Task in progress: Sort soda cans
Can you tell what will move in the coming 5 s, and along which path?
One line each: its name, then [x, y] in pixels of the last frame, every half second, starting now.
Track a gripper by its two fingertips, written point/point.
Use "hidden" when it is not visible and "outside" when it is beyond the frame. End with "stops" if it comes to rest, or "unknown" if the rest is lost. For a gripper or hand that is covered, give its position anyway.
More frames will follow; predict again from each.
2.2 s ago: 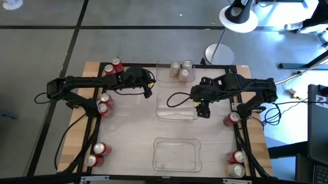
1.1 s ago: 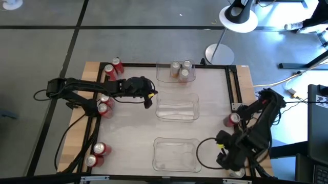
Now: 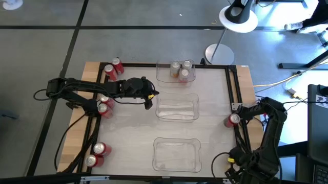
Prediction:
silver and orange soda can: hidden hidden hidden hidden hidden hidden [198, 130] [186, 99] hidden hidden hidden
robot's left gripper: [159, 93]/[159, 93] [159, 93]/[159, 93] [159, 93]/[159, 93] [159, 93]/[159, 93] [159, 93]/[159, 93] [159, 93]/[159, 93] [160, 93]/[160, 93] [157, 86]/[157, 86] [153, 84]/[153, 84] stops
robot's right gripper: [234, 173]/[247, 165] [232, 176]/[244, 168] [232, 175]/[243, 167] [230, 174]/[240, 166] [231, 174]/[239, 168] [223, 165]/[230, 157] [199, 137]/[204, 127] [186, 99]/[189, 89] [176, 75]/[178, 65] [179, 78]/[180, 70] [178, 82]/[179, 74]

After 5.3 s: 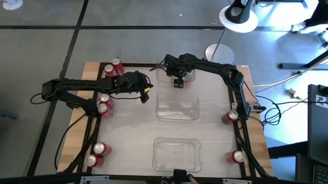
robot's right gripper: [177, 82]/[178, 74] [176, 84]/[178, 73] [177, 89]/[180, 76] [196, 104]/[201, 91] [217, 112]/[224, 101] [228, 121]/[234, 110] [233, 124]/[237, 113] [230, 123]/[237, 113] [229, 124]/[236, 113] [231, 125]/[236, 115] [230, 124]/[233, 115]

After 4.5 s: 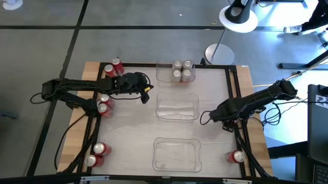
red soda can: hidden hidden hidden hidden [187, 105] [190, 111] [191, 113] stops
robot's right gripper: [231, 125]/[236, 115] [230, 124]/[233, 115] [218, 116]/[221, 107] [202, 110]/[203, 100] [193, 107]/[194, 98] [195, 111]/[196, 102] [192, 116]/[194, 105] [194, 117]/[195, 105] [200, 129]/[202, 116] [216, 145]/[219, 131] [231, 157]/[235, 143]

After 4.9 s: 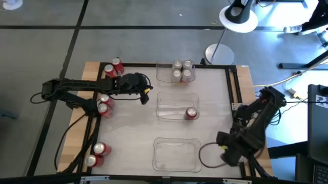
red soda can: [235, 157] [235, 157] [235, 157] [235, 157] [235, 157] [220, 137] [205, 118] [195, 101] [191, 94] hidden [189, 102]
robot's right gripper: [228, 153]/[232, 139] [236, 160]/[242, 147] [234, 159]/[242, 148] [231, 162]/[239, 152] [233, 160]/[239, 151] [221, 147]/[226, 137] [206, 123]/[209, 112] [196, 103]/[200, 93] [191, 99]/[194, 90] [187, 103]/[190, 95] [187, 107]/[190, 97]

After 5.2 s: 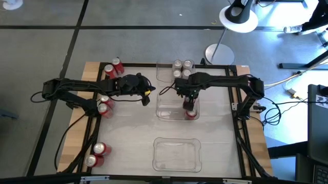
red soda can: [118, 65] [118, 65] [118, 65] [118, 65] [118, 65] [118, 65] [118, 65] [118, 65] [119, 65] [131, 64] [151, 71]
robot's left gripper: [156, 88]/[156, 88] [153, 83]/[154, 85] [130, 55]/[139, 60] [121, 53]/[130, 56] [116, 56]/[126, 58] [112, 57]/[122, 60] [113, 59]/[122, 62] [114, 61]/[123, 66] [116, 61]/[123, 65] [123, 57]/[130, 62] [146, 62]/[151, 70]
robot's right gripper: [187, 106]/[190, 95] [193, 94]/[197, 82] [184, 84]/[189, 72] [180, 75]/[185, 63] [180, 75]/[184, 63] [180, 77]/[183, 66] [180, 78]/[184, 67] [180, 78]/[184, 67] [180, 78]/[184, 68] [181, 79]/[184, 68] [187, 85]/[189, 74]

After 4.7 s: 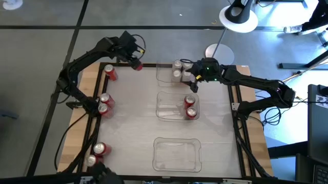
red soda can: [135, 63] [161, 77] [170, 96] [171, 100] [172, 102] stops
robot's left gripper: [130, 57]/[137, 63] [154, 69]/[158, 77] [163, 87]/[167, 95] [167, 92]/[170, 100] [168, 93]/[172, 102] [168, 91]/[172, 101] [154, 95]/[159, 105] [130, 116]/[138, 125] [110, 137]/[119, 147] [95, 154]/[100, 166] [91, 158]/[92, 171]
robot's right gripper: [182, 81]/[186, 71] [190, 87]/[192, 76] [192, 94]/[195, 84] [191, 94]/[194, 84] stops

